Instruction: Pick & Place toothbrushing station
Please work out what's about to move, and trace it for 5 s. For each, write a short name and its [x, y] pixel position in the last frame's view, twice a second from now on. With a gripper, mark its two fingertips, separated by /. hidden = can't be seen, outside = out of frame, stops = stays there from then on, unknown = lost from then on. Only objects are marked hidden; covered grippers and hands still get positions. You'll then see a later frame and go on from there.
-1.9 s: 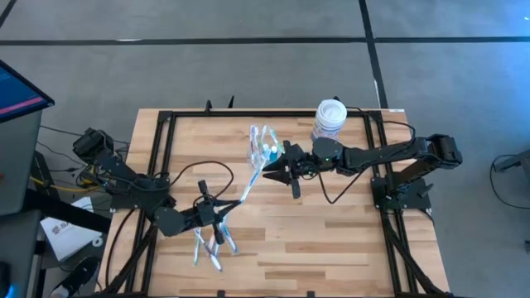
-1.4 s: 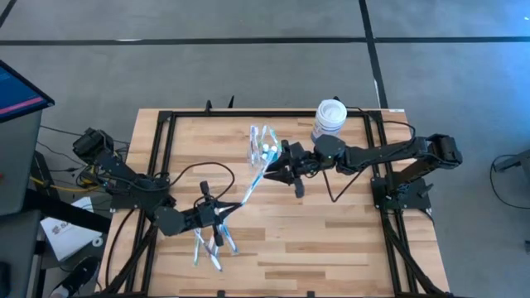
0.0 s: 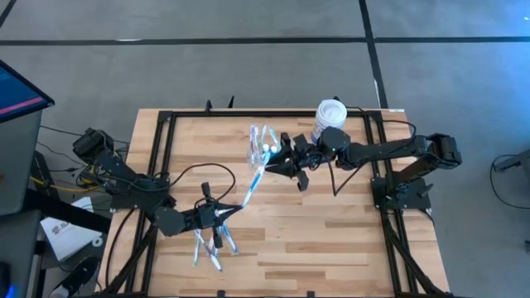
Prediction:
light blue toothbrush: [256, 181] [257, 182] [258, 184] [261, 194] [264, 192] [261, 189] [256, 185] [256, 179] [261, 171] [265, 166] [266, 165]
robot's left gripper: [243, 206]/[243, 206] [243, 207]/[243, 207] [245, 209]/[245, 209] [247, 210]/[247, 210] [247, 209]/[247, 209] [233, 206]/[233, 206] [233, 203]/[233, 203] [240, 201]/[240, 201] [242, 188]/[242, 188] stops
robot's right gripper: [265, 168]/[264, 163] [267, 170]/[265, 165] [268, 173]/[265, 168] [267, 173]/[263, 163] [267, 171]/[264, 164] [273, 160]/[270, 153] [273, 161]/[270, 154] [273, 163]/[269, 155] [273, 163]/[269, 155] [273, 159]/[270, 153] [272, 158]/[272, 157]

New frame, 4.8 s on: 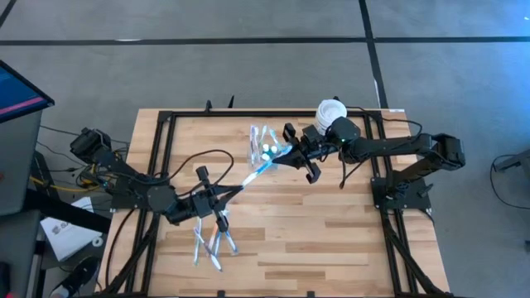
light blue toothbrush: [267, 166] [264, 164] [271, 158] [279, 152] [286, 147] [293, 141] [291, 141] stops
robot's left gripper: [244, 187]/[244, 187] [238, 187]/[239, 190] [232, 182]/[236, 188] [233, 185]/[237, 191] stops
robot's right gripper: [272, 157]/[272, 156] [271, 157]/[271, 157] [268, 154]/[268, 153] [273, 148]/[273, 148] [290, 140]/[290, 139] [296, 134]/[296, 134] [291, 138]/[292, 138] [285, 143]/[285, 143] [283, 148]/[284, 146] [283, 149]/[286, 143] [291, 145]/[296, 138]

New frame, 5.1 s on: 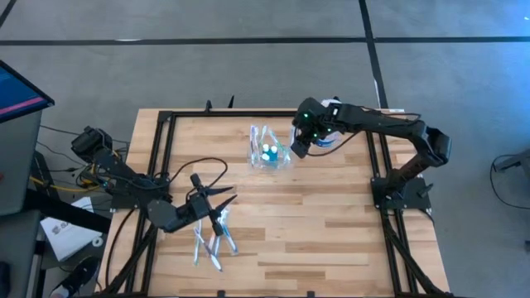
pink toothbrush: [214, 236] [214, 236] [214, 236] [214, 236] [214, 235] [215, 234] [217, 227] [221, 215] [225, 204] [231, 195] [238, 188]
green and white toothbrush: [198, 242] [198, 242] [198, 242] [198, 242] [198, 242] [198, 242] [196, 240] [192, 238] [189, 235] stops
robot's left gripper: [234, 188]/[237, 194] [232, 207]/[234, 213] [230, 220]/[232, 225] [217, 224]/[220, 229] [213, 225]/[216, 229] [213, 225]/[216, 229] [216, 229]/[217, 231] [221, 223]/[221, 224] [226, 205]/[226, 206] [230, 193]/[230, 194] [240, 188]/[240, 189]
robot's right gripper: [293, 146]/[297, 140] [293, 161]/[295, 155] [292, 168]/[293, 162] [291, 168]/[293, 162] [291, 168]/[293, 162] [291, 167]/[292, 162] [291, 167]/[292, 162] [290, 167]/[292, 161] [282, 167]/[283, 161] [268, 175]/[269, 169] [262, 183]/[262, 175]

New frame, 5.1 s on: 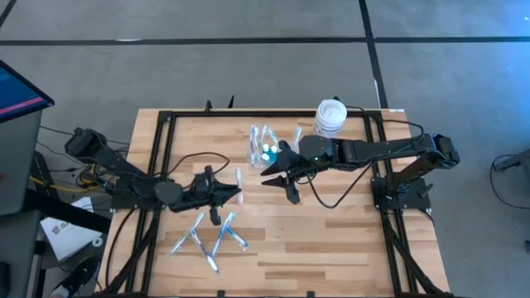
pink toothbrush: [239, 186] [249, 181] [258, 178] [260, 176] [260, 174] [265, 167] [275, 156] [285, 151] [289, 145] [285, 148] [282, 150]
robot's left gripper: [241, 187]/[241, 188] [252, 182]/[252, 183] [262, 179]/[262, 180] [262, 179]/[262, 180] [262, 178]/[263, 181] [259, 177]/[260, 182] [259, 186]/[260, 191] stops
robot's right gripper: [262, 183]/[262, 175] [261, 181]/[260, 174] [261, 181]/[260, 174] [260, 179]/[259, 173] [260, 177]/[260, 176] [262, 172]/[262, 172] [270, 158]/[270, 158] [287, 148]/[287, 148] [289, 139]/[289, 139] [281, 144]/[281, 144] [279, 146]/[279, 146]

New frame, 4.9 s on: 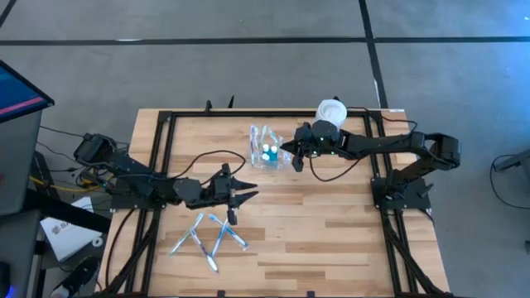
blue and white toothbrush: [222, 234] [222, 234] [222, 234] [222, 234] [222, 234] [222, 234] [222, 234] [222, 234] [223, 234] [226, 231] [231, 222]
purple and white toothbrush: [204, 250] [204, 250] [204, 250] [204, 250] [204, 250] [204, 250] [204, 250] [204, 250] [203, 248] [203, 245] [202, 236]
robot's left gripper: [258, 186]/[259, 191] [258, 186]/[259, 191] [258, 186]/[259, 191] [257, 195]/[257, 200] [248, 216]/[248, 220] [231, 230]/[232, 234] [220, 232]/[222, 235] [219, 232]/[221, 235] [222, 232]/[224, 234] [225, 231]/[225, 231] [231, 221]/[231, 221]
robot's right gripper: [280, 146]/[280, 146] [279, 149]/[280, 148] [282, 148]/[284, 143] [290, 154]/[293, 147] [291, 177]/[292, 170] [291, 183]/[291, 177] stops

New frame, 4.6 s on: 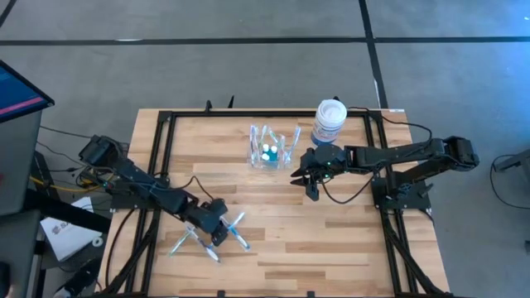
blue and white toothbrush: [227, 230] [232, 219] [242, 199] [248, 186] [256, 183] [263, 184] [267, 184] [267, 181] [270, 174] [276, 162] [283, 151]
purple and white toothbrush: [203, 244] [201, 233] stops
robot's left gripper: [226, 230]/[226, 230] [232, 217]/[232, 217] [242, 199]/[242, 199] [246, 186]/[246, 186] [258, 184]/[258, 185] [262, 184]/[262, 185] [267, 185]/[268, 185] [267, 185]/[268, 185] [262, 182]/[263, 184] [255, 180]/[256, 183] [255, 181]/[256, 184]
robot's right gripper: [291, 183]/[291, 177] [290, 182]/[290, 177] [279, 179]/[279, 173] [267, 178]/[266, 172] [267, 183]/[266, 177] [267, 182]/[266, 176] [267, 182]/[266, 176] [266, 179]/[266, 179] [268, 173]/[268, 173] [276, 157]/[276, 157] [279, 145]/[279, 145]

